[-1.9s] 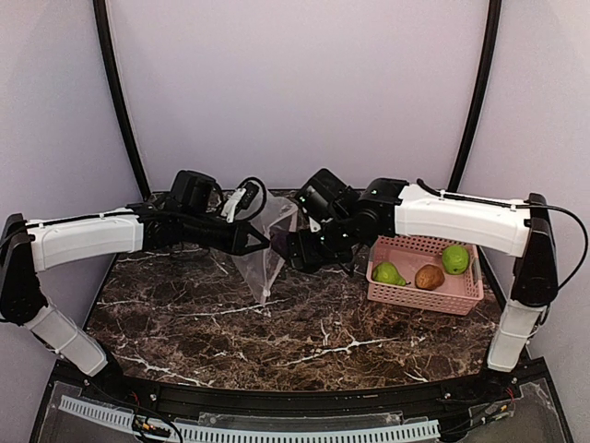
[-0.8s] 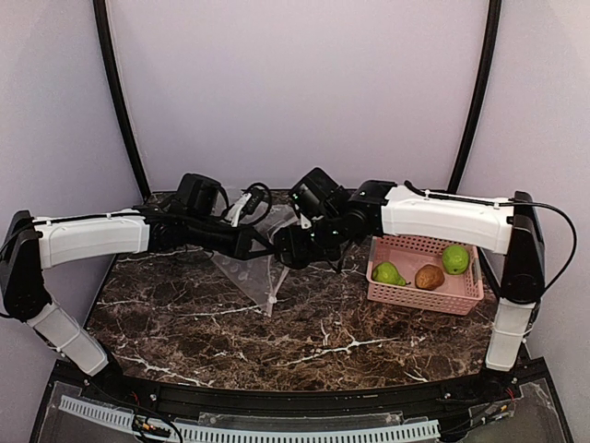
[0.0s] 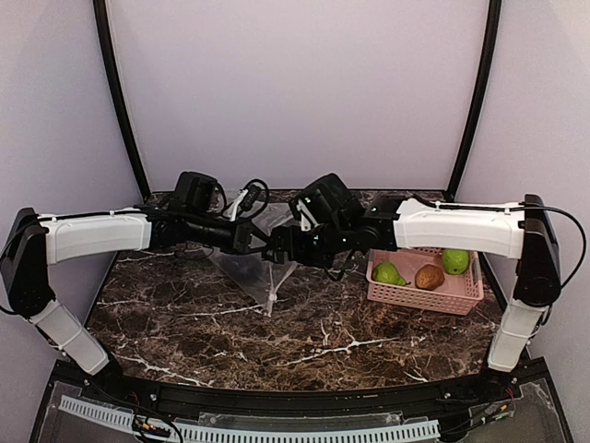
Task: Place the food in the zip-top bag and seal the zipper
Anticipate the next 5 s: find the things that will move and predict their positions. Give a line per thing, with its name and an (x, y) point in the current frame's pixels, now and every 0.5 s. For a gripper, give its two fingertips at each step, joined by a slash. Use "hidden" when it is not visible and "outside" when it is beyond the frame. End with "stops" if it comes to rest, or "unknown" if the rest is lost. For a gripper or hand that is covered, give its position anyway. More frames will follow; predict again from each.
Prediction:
dark purple vegetable: (246, 264) (236, 261) stops
round green fruit: (455, 259) (455, 259) (455, 259) (455, 259) (455, 259) (455, 259) (454, 259) (455, 251) (442, 233) (414, 227) (338, 228)
green pear: (388, 275) (388, 275) (388, 275) (388, 275) (388, 275) (388, 275) (388, 275) (388, 275) (381, 281) (374, 280) (366, 279)
brown potato: (430, 278) (430, 278) (430, 278) (430, 278) (430, 278) (430, 278) (430, 278) (430, 275) (420, 253) (403, 246) (394, 248)
green cucumber: hidden hidden hidden hidden hidden hidden hidden (420, 293) (410, 280) (406, 273) (407, 273)
pink plastic basket: (425, 270) (425, 270) (425, 270) (425, 270) (425, 270) (425, 270) (425, 270) (425, 267) (397, 264) (383, 262) (383, 262)
robot's left gripper: (274, 246)/(274, 246) (268, 240)/(268, 239) (262, 232)/(263, 232) (261, 233)/(261, 233) (261, 233)/(261, 233) (261, 233)/(261, 233) (261, 233)/(261, 233) (261, 233)/(261, 233) (262, 234)/(262, 234) stops
robot's right gripper: (264, 254)/(298, 259) (288, 229)/(322, 232) (371, 231)/(407, 232) (434, 243)/(467, 248) (443, 252)/(471, 257) (442, 257)/(469, 261) (441, 259)/(467, 262) (443, 250)/(468, 255) (428, 217)/(453, 223) (419, 231)/(442, 236) (332, 236)/(351, 232)

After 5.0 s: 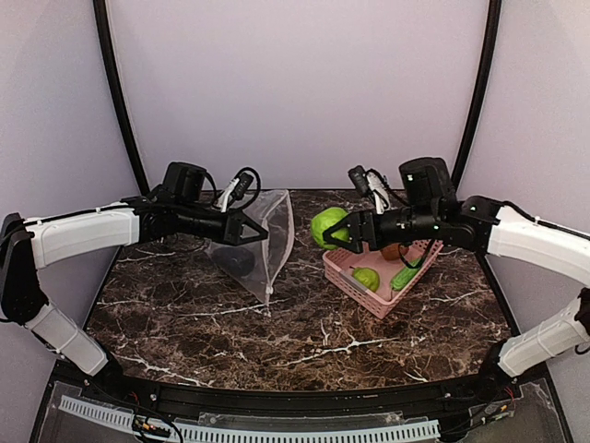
dark purple vegetable: (236, 260) (242, 264) (244, 266) (244, 271) (242, 270) (236, 269) (231, 264) stops
round green fruit: (330, 228) (282, 236) (286, 228) (294, 236) (263, 276) (257, 276) (250, 270) stops
green pear: (366, 279) (367, 279) (368, 278) (367, 279) (367, 279) (367, 279) (367, 279) (367, 279) (368, 278) (357, 268) (335, 250)
robot's left gripper: (266, 235)/(267, 235) (272, 238)/(272, 238) (272, 238)/(272, 238) (275, 239)/(276, 239) (275, 239)/(276, 239) (269, 234)/(270, 234) (261, 228)/(262, 228) stops
robot's right gripper: (324, 237)/(342, 232) (276, 247)/(291, 240) (285, 231)/(301, 226) (286, 245)/(306, 241) (284, 245)/(308, 239) (289, 238)/(315, 232) (351, 231)/(384, 229) (363, 261)/(395, 260) (358, 279)/(384, 276) (358, 278)/(381, 276) (368, 243)/(391, 243)

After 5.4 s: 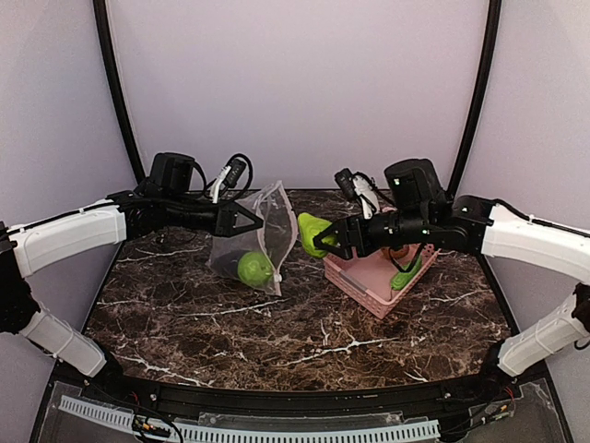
green pear: (315, 234) (284, 231) (275, 227) (273, 241) (272, 248) stops
robot's right gripper: (315, 241)/(334, 234) (281, 235)/(302, 231) (267, 231)/(295, 228) (265, 231)/(295, 227) (316, 215)/(354, 208) (377, 234)/(409, 232) (380, 246)/(409, 240) (383, 252)/(411, 242) (386, 248)/(409, 240) (389, 240)/(407, 234) (387, 234)/(413, 226)

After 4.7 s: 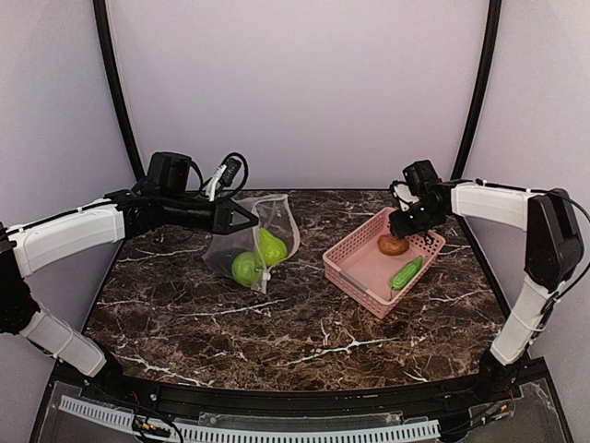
green pear: (270, 247) (270, 247) (270, 247) (270, 248) (271, 248) (271, 248) (268, 250) (263, 252) (258, 254) (254, 255) (253, 256)
brown potato: (393, 245) (395, 241) (397, 243) (387, 238) (367, 229) (336, 229) (295, 236) (273, 225) (271, 230) (270, 236) (270, 239)
robot's right gripper: (392, 231)/(409, 226) (382, 247)/(410, 235) (384, 243)/(407, 233) (389, 243)/(406, 236) (392, 213)/(411, 208) (325, 235)/(340, 226) (268, 238)/(286, 227) (258, 232)/(280, 221) (256, 234)/(286, 219) (259, 222)/(292, 206) (291, 229)/(314, 224)

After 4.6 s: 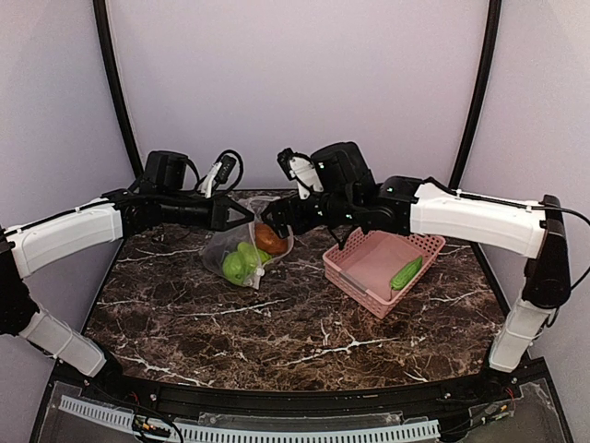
clear zip-top bag: (247, 243) (247, 243) (247, 243) (246, 242) (251, 197) (258, 217) (252, 225) (251, 229) stops
round green fruit: (238, 267) (238, 267) (238, 267) (237, 266) (241, 242) (249, 268) (243, 276) stops
green pear: (253, 256) (253, 256) (253, 256) (252, 255) (246, 238) (257, 257) (253, 264) (255, 267) stops
brown potato: (270, 238) (270, 239) (270, 239) (268, 237) (240, 209) (261, 239) (254, 248) stops
robot's left gripper: (252, 217)/(252, 217) (252, 217)/(252, 217) (252, 217)/(253, 217) (251, 216)/(252, 216) (236, 157)/(236, 157) (241, 170)/(241, 170) (230, 183)/(231, 183) (226, 195)/(226, 195) stops
robot's right gripper: (263, 218)/(295, 203) (293, 228)/(313, 224) (290, 243)/(301, 241) (289, 238)/(289, 238) (278, 182)/(278, 182) (279, 191)/(289, 191) (343, 190)/(375, 192) (410, 240)/(440, 248) (417, 261)/(426, 263) (421, 247)/(425, 248) (412, 234)/(433, 234)

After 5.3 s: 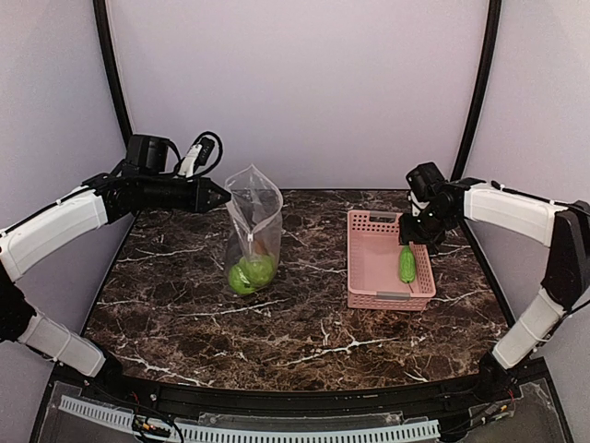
green cucumber: (407, 264) (407, 264) (407, 263) (390, 227) (303, 183) (262, 172) (259, 192) (260, 224) (253, 245) stops
robot's left gripper: (228, 197)/(229, 197) (230, 196)/(230, 197) (230, 196)/(230, 197) (233, 197)/(234, 197) (241, 197)/(242, 197) stops
robot's right gripper: (401, 240)/(421, 240) (398, 261)/(417, 261) (398, 264)/(413, 264) (384, 228)/(398, 229) (296, 175)/(310, 175) (248, 178)/(261, 177) (251, 196)/(265, 194) (250, 207)/(273, 204) (262, 199)/(286, 194) (287, 196)/(302, 194) (289, 206)/(290, 205)

